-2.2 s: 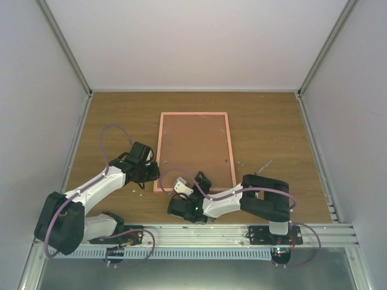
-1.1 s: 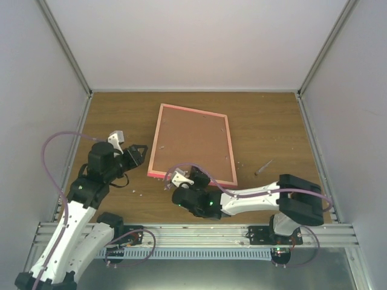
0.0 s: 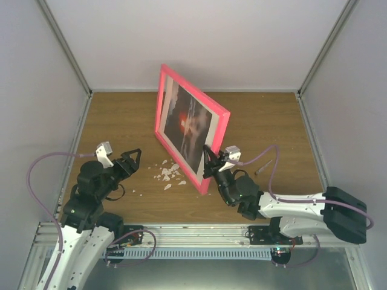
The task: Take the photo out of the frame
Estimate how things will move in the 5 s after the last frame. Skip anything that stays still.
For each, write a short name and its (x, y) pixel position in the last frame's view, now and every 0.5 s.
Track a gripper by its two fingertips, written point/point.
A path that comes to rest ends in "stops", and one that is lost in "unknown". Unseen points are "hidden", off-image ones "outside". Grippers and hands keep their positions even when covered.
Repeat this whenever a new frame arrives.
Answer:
pink picture frame: (189, 126) (199, 139) (197, 149) (196, 155) (196, 155) (196, 155) (196, 155) (200, 152) (205, 150) (205, 153) (204, 154)
sunset photo: (187, 126) (197, 138) (195, 147) (195, 154) (195, 154) (195, 154) (195, 154) (196, 152) (198, 149) stops
white mat board: (188, 127) (198, 139) (197, 149) (196, 155) (196, 155) (196, 155) (196, 155) (199, 153) (203, 149) stops
robot's left gripper: (128, 157)/(140, 150) (133, 163)/(145, 155) (136, 164)/(147, 156) (138, 167)/(149, 159) (143, 171)/(155, 162) (151, 178)/(165, 170) (157, 177)/(173, 170) (166, 168)/(182, 163) (169, 158)/(186, 155) (168, 156)/(186, 154) (163, 166)/(177, 165)
robot's right gripper: (205, 145)/(209, 144) (219, 151)/(220, 153) (220, 164)/(220, 167) (218, 174)/(222, 185) (220, 175)/(230, 193) (228, 161)/(246, 171) (230, 147)/(250, 148) (226, 151)/(243, 150) (227, 159)/(244, 159) (226, 168)/(245, 170) (229, 164)/(249, 167)

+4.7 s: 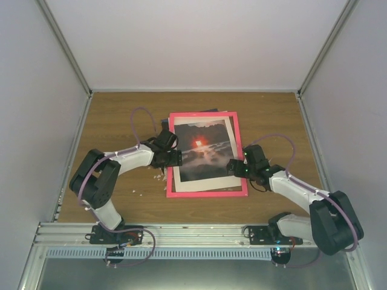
pink picture frame: (205, 153) (204, 154) (200, 153) (171, 138) (133, 131) (116, 135) (120, 138) stops
robot's left gripper: (163, 162)/(181, 161) (166, 168)/(175, 168) (162, 167)/(167, 167) (135, 153)/(140, 153) (97, 149)/(102, 147) (80, 155)/(86, 154) (85, 161)/(94, 159) (70, 151)/(89, 144) (110, 140)/(129, 134) (155, 174)/(171, 175) (164, 187)/(180, 188)
robot's right gripper: (228, 166)/(247, 169) (230, 165)/(250, 168) (231, 161)/(251, 163) (228, 158)/(248, 158) (226, 163)/(245, 160) (225, 163)/(243, 159) (224, 165)/(243, 161) (222, 166)/(241, 162) (229, 167)/(248, 168) (231, 171)/(250, 174) (232, 177)/(250, 182)

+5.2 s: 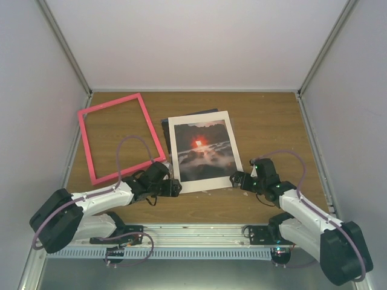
white mat board: (204, 150) (204, 150) (204, 150) (204, 149) (203, 149) (203, 148) (204, 145) (206, 142) (207, 138) stops
robot's left gripper: (165, 187)/(181, 188) (167, 187)/(184, 188) (170, 189)/(187, 190) (173, 188)/(189, 189) (173, 188)/(190, 189) (173, 187)/(190, 188) (173, 185)/(189, 186) (179, 176)/(197, 178) (180, 171)/(198, 173) (178, 171)/(195, 172) (157, 175)/(172, 170)
robot's right gripper: (231, 178)/(249, 182) (228, 177)/(246, 181) (228, 177)/(246, 180) (231, 177)/(249, 182) (227, 177)/(243, 181) (224, 176)/(240, 179) (225, 170)/(240, 174) (227, 159)/(243, 163) (233, 154)/(252, 157) (230, 159)/(250, 160) (199, 177)/(217, 167)

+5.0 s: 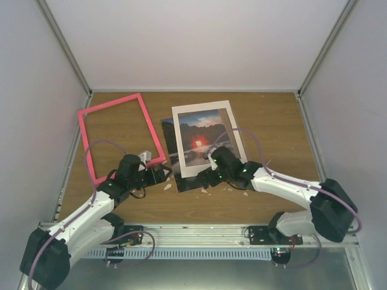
robot's left gripper: (156, 175)/(171, 170) (148, 180)/(161, 172) (150, 185)/(163, 176) (154, 185)/(166, 177) (160, 186)/(171, 178) (171, 184)/(180, 179) (180, 185)/(184, 183) stops
robot's right gripper: (198, 178)/(215, 167) (178, 189)/(192, 175) (177, 192)/(189, 178) (179, 191)/(189, 180) (184, 182)/(189, 177) (199, 174)/(211, 167) (208, 170)/(224, 164) (208, 170)/(224, 163) (208, 170)/(224, 163) (214, 164)/(231, 160) (235, 161)/(252, 164)

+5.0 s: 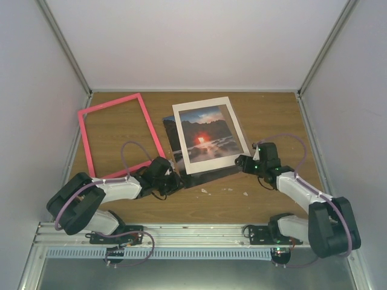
robot's left gripper: (182, 187)/(186, 184) (181, 187)/(185, 185) (179, 187)/(184, 185) (179, 187)/(184, 185) (179, 187)/(184, 185) (180, 188)/(184, 185) (181, 188)/(185, 186) (181, 188)/(185, 186) (177, 189)/(183, 184) (177, 186)/(182, 180) (180, 181)/(185, 175)
robot's right gripper: (235, 161)/(252, 164) (234, 165)/(249, 170) (232, 163)/(246, 166) (230, 164)/(243, 168) (231, 167)/(241, 172) (230, 168)/(237, 173) (226, 168)/(231, 172) (224, 170)/(227, 173) (227, 170)/(227, 171) stops

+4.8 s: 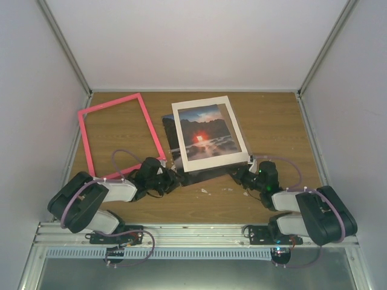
robot's right gripper: (226, 169)/(226, 169) (224, 166)/(227, 168) (235, 160)/(246, 164) (235, 162)/(248, 165) (232, 164)/(246, 166) (232, 165)/(247, 166) (229, 166)/(244, 167) (230, 166)/(246, 167) (226, 167)/(242, 167) stops

